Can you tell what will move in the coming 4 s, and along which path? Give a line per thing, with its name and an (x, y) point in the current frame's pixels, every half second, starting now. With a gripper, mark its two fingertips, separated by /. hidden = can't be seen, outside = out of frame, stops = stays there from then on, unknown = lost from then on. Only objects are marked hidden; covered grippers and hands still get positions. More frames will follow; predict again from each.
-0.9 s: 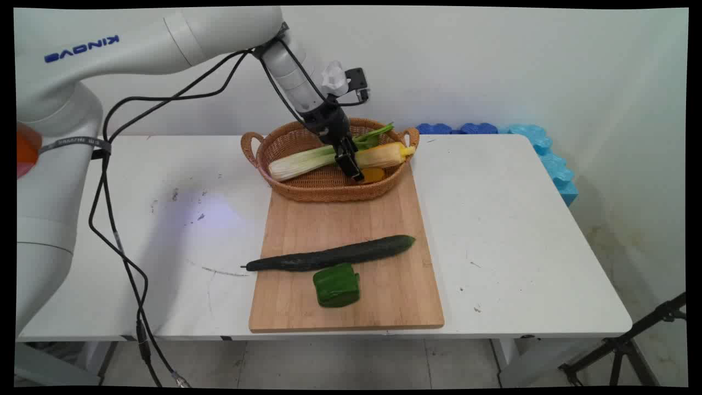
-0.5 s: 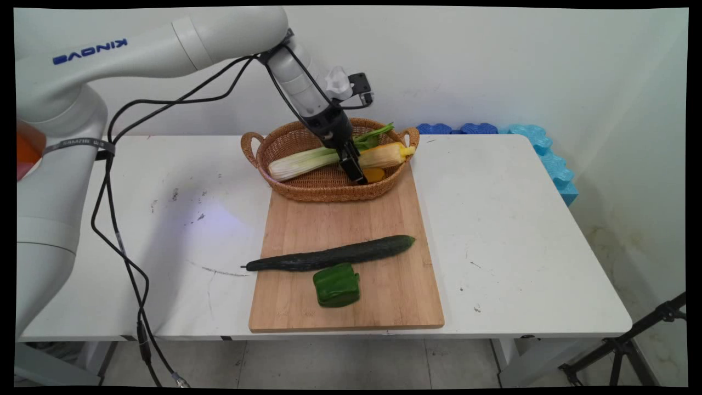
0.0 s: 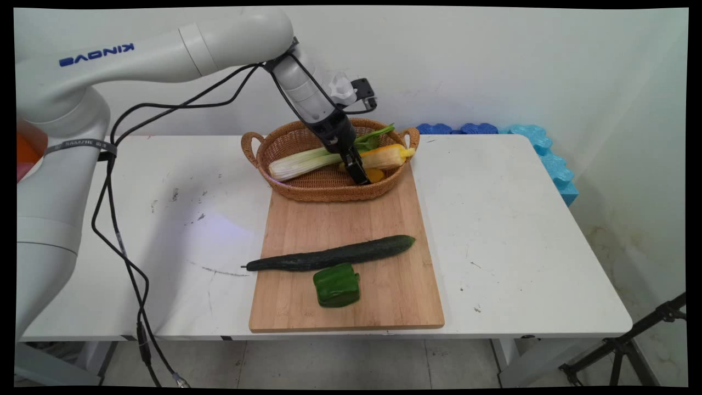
yellow-brown potato: (363, 177) (366, 174) (367, 168) (364, 154) (347, 145) (325, 170) (301, 206) (310, 219) (316, 232)
black robot gripper: (365, 185)/(359, 168) (365, 183)/(361, 169) (364, 177)/(361, 164) (360, 163)/(357, 149) (342, 154)/(340, 141) (319, 179)/(318, 166) (294, 216)/(295, 202) (304, 229)/(304, 215) (309, 244)/(309, 226)

